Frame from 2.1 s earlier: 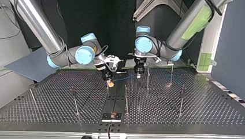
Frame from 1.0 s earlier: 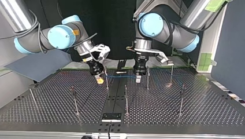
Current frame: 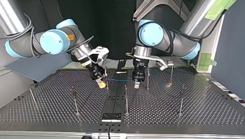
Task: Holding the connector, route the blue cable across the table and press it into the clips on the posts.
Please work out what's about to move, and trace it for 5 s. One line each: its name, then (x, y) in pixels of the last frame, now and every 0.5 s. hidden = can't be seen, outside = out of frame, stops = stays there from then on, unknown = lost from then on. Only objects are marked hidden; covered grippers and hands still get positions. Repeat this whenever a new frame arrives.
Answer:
blue cable with connector: (151, 74) (150, 76) (150, 78) (150, 79) (150, 80) (149, 80) (149, 79) stops
robot's left gripper: (135, 87) (137, 93) (141, 98) (142, 104) (142, 104) (145, 102) (138, 93) (132, 81) (129, 79) (117, 76) (116, 83)
robot's right gripper: (104, 82) (98, 89) (100, 93) (101, 98) (101, 99) (100, 98) (98, 98) (97, 98) (95, 99) stops

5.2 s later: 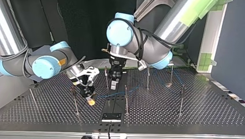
robot's left gripper: (113, 85) (109, 92) (109, 93) (110, 91) (112, 91) (111, 94) (111, 97) (110, 99) (108, 98) (112, 98) (114, 93)
robot's right gripper: (94, 99) (94, 99) (94, 99) (93, 99) (93, 99) (94, 99) (95, 99) (95, 99) (95, 99) (95, 99) (97, 94)

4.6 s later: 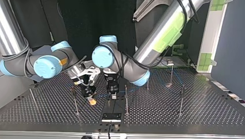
blue cable with connector: (147, 79) (148, 78) (148, 76) (147, 75) (146, 75) (146, 74) (145, 74) stops
robot's left gripper: (113, 97) (114, 90) (118, 81) (121, 71) (118, 69) (116, 66) (116, 64) (113, 69) (114, 69) (113, 70) (116, 77)
robot's right gripper: (95, 99) (98, 92) (100, 84) (100, 77) (97, 73) (94, 71) (95, 68) (94, 68) (94, 70) (93, 70) (92, 71)

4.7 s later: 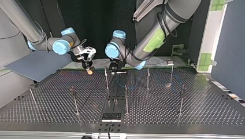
robot's left gripper: (112, 73) (117, 77) (117, 80) (115, 79) (113, 76) (111, 70) (103, 58) (96, 54) (99, 57) (96, 58) (92, 66)
robot's right gripper: (92, 70) (92, 72) (89, 74) (89, 74) (89, 74) (87, 74) (84, 74) (82, 74) stops

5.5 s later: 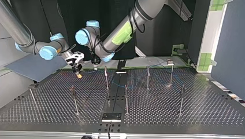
blue cable with connector: (140, 76) (140, 76) (140, 76) (140, 76) (140, 76) (140, 76) (139, 76) (136, 76) (134, 76) (132, 76) (129, 78)
robot's left gripper: (96, 67) (96, 71) (96, 71) (98, 74) (98, 72) (99, 73) (90, 74) (86, 75) (85, 73) (91, 72) (85, 82)
robot's right gripper: (82, 74) (83, 74) (83, 74) (83, 74) (83, 74) (82, 74) (79, 77) (73, 80) (69, 79) (63, 81) (57, 84)

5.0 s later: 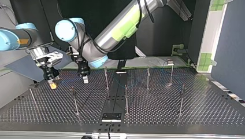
robot's left gripper: (85, 82) (76, 87) (80, 92) (82, 95) (84, 100) (85, 101) (83, 98) (82, 90) (77, 82) (76, 68) (78, 66)
robot's right gripper: (57, 84) (52, 88) (54, 87) (52, 87) (51, 89) (50, 90) (51, 90) stops

